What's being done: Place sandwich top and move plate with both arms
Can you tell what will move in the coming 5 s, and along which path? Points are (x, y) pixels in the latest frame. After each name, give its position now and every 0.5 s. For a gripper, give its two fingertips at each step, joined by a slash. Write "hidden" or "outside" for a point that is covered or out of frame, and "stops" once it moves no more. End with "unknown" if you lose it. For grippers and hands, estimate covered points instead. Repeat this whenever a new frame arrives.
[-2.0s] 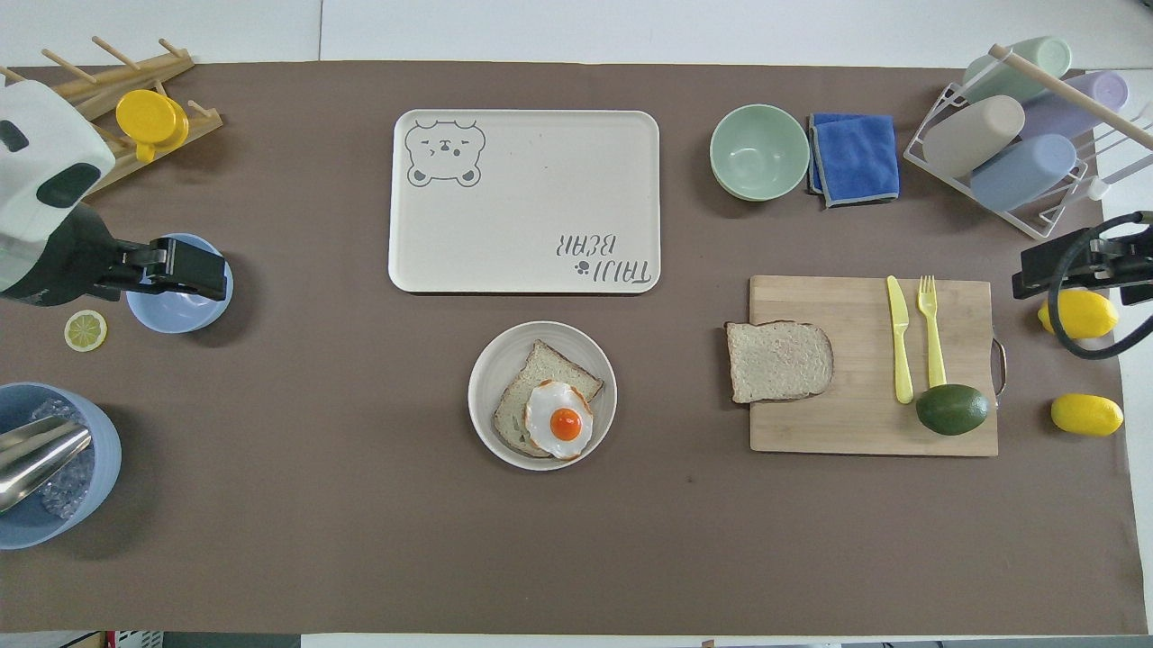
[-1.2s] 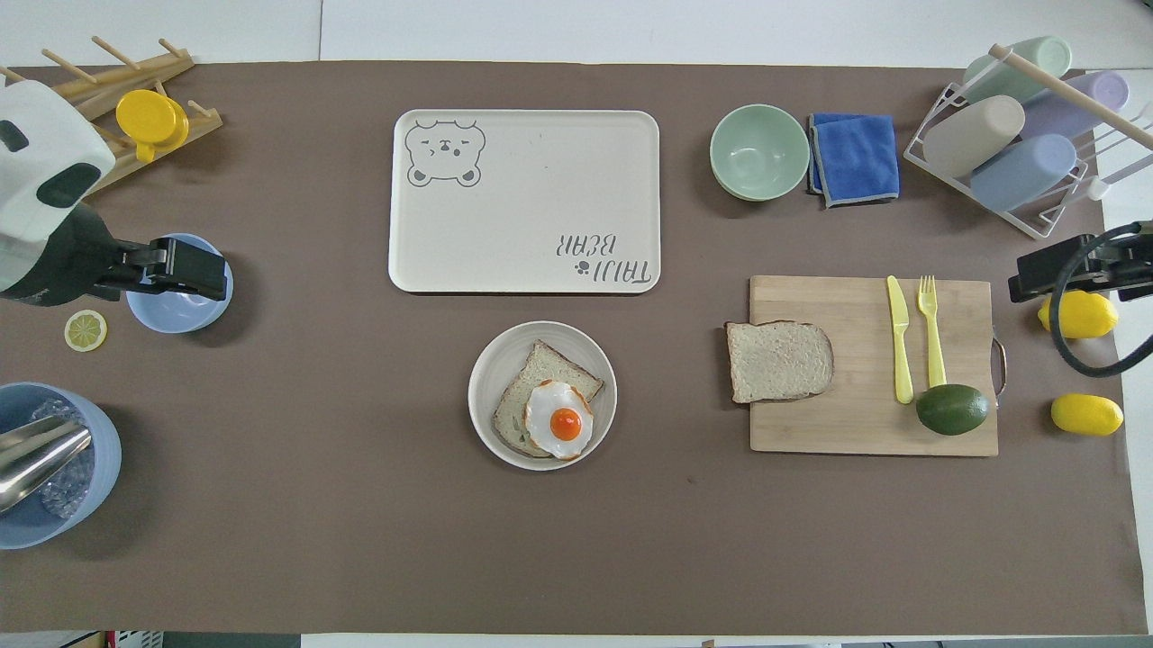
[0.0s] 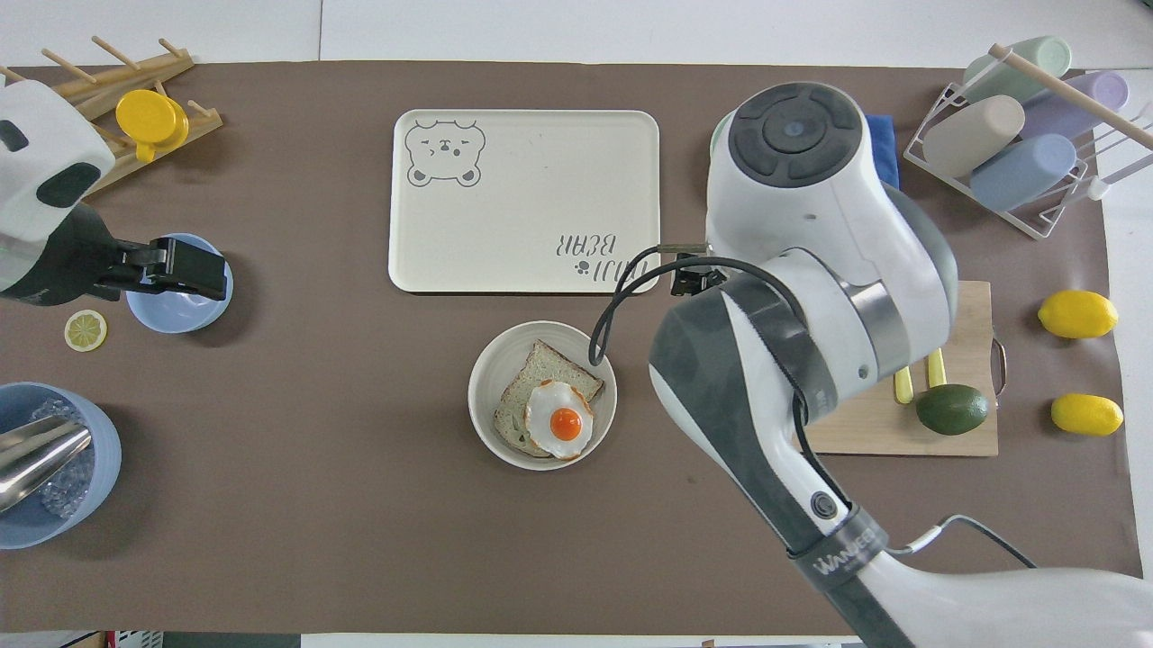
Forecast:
plain bread slice: hidden (778, 360) (778, 360) (778, 360) (778, 360) (784, 359) (759, 354) (675, 366) (576, 403) (552, 405) (557, 403)
robot's left gripper: (216, 284)/(115, 286) (216, 284)/(115, 286) (216, 284)/(115, 286) (213, 284)/(112, 286) (213, 284)/(112, 286) (213, 284)/(112, 286) (213, 284)/(112, 286) (213, 284)/(112, 286) (201, 282)/(100, 286) (154, 275)/(52, 286) (147, 274)/(46, 287)
robot's right gripper: (787, 298)/(704, 294) (700, 330)/(631, 329) (723, 347)/(658, 347) (756, 368)/(701, 369) (759, 378)/(714, 380) (769, 375)/(729, 378) (757, 370)/(746, 372) (665, 376)/(659, 378) (560, 428)/(554, 428) (528, 423)/(522, 423) (539, 422)/(533, 422)

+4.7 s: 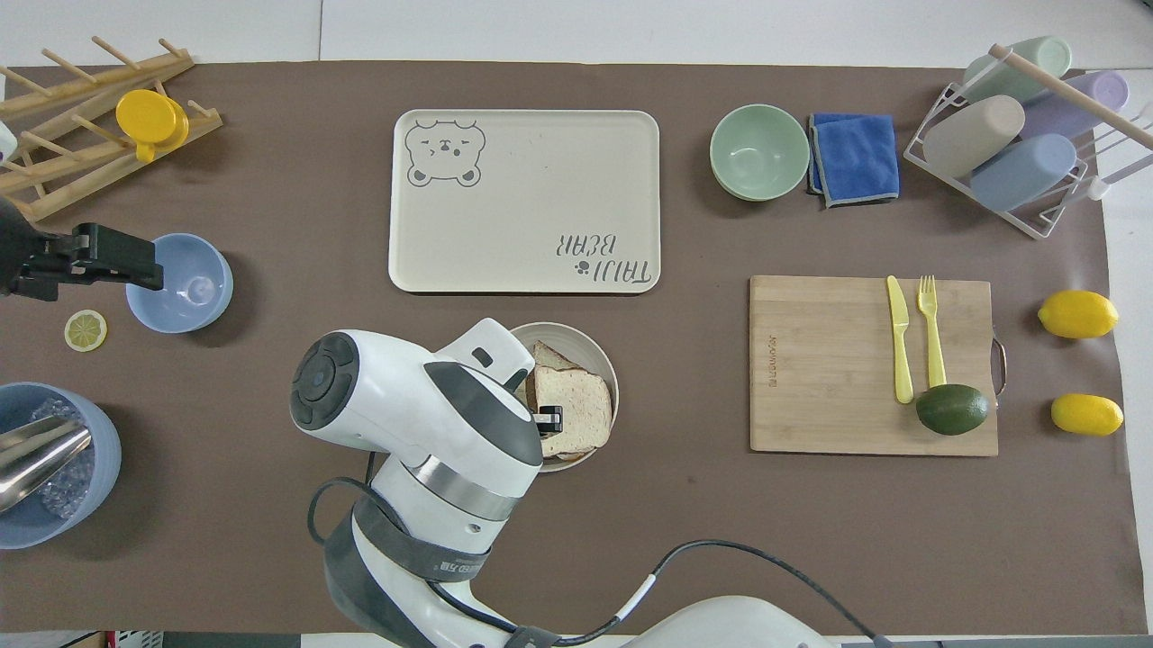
robot's left gripper: (151, 275)/(50, 287) (147, 274)/(46, 287) (147, 274)/(46, 287) (147, 270)/(46, 283) (156, 271)/(55, 283) (258, 297)/(168, 300) (386, 329)/(309, 328) (451, 366)/(384, 364) (482, 381)/(425, 381) (489, 393)/(445, 392) (495, 400)/(458, 400)
robot's right gripper: (543, 427)/(537, 427) (524, 415)/(518, 415) (512, 403)/(504, 403) (539, 395)/(476, 393) (726, 328)/(638, 319) (994, 311)/(892, 298) (1005, 341)/(905, 333) (1109, 354)/(1006, 347) (1120, 328)/(1017, 321) outside/(1058, 316) outside/(1051, 317)

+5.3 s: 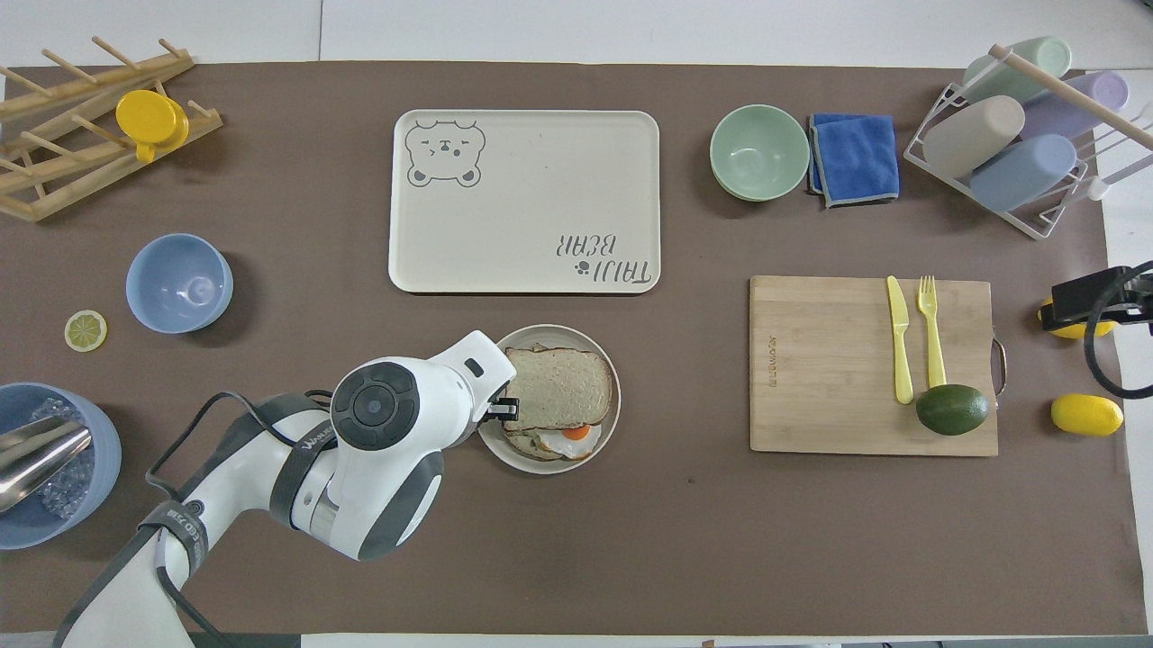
plain bread slice: (557, 389) (559, 390) (555, 369) (539, 310) (512, 223) (520, 147) (525, 145) (529, 164) stops
round white plate: (546, 398) (549, 400) (545, 382) (526, 328) (501, 243) (512, 165) (517, 160) (517, 180) stops
bread slice with fried egg: (553, 407) (555, 410) (551, 392) (532, 337) (510, 252) (520, 175) (524, 172) (524, 191) stops
robot's left gripper: (498, 403)/(466, 402) (486, 400)/(481, 400) (486, 400)/(483, 400) (460, 352)/(457, 352) (421, 248)/(418, 249) (435, 175)/(432, 176) (443, 164)/(441, 165) (450, 186)/(447, 186) (457, 185)/(435, 187) (440, 160)/(381, 167) (283, 165)/(200, 165)

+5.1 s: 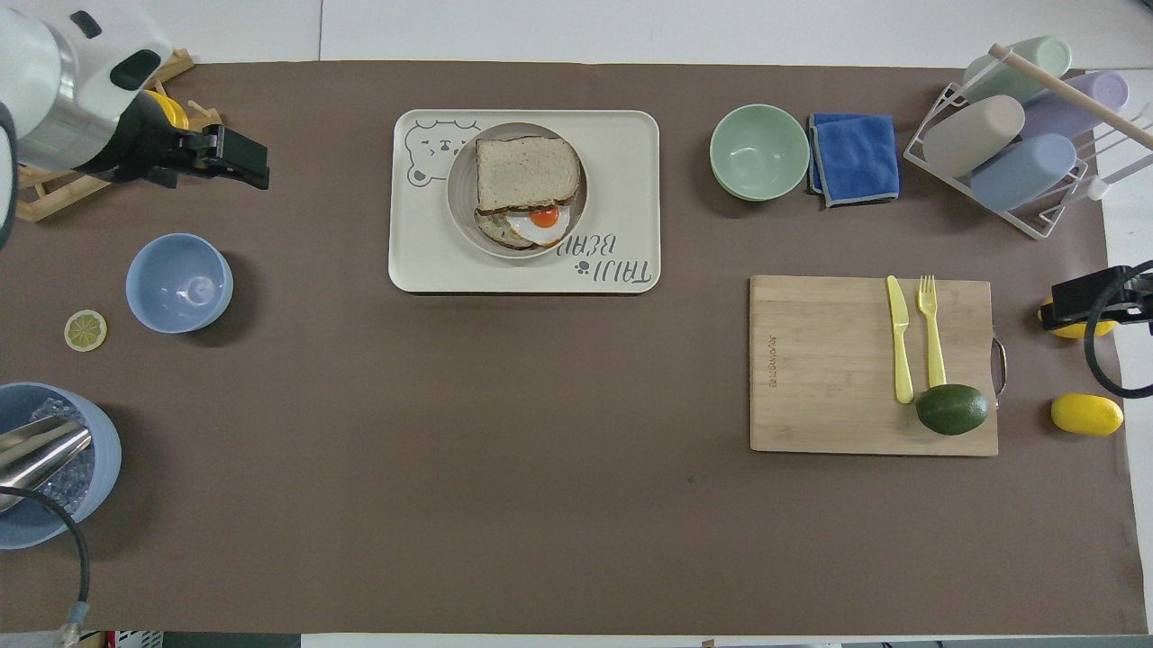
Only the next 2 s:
robot's left gripper: (257, 174)/(170, 175) (135, 285)/(27, 287) (168, 322)/(66, 326) (153, 312)/(46, 318) (153, 315)/(46, 321)
robot's right gripper: outside/(1051, 317) outside/(1051, 317) (1149, 327)/(1047, 323) (1133, 325)/(1032, 323) (1123, 313)/(1021, 313)

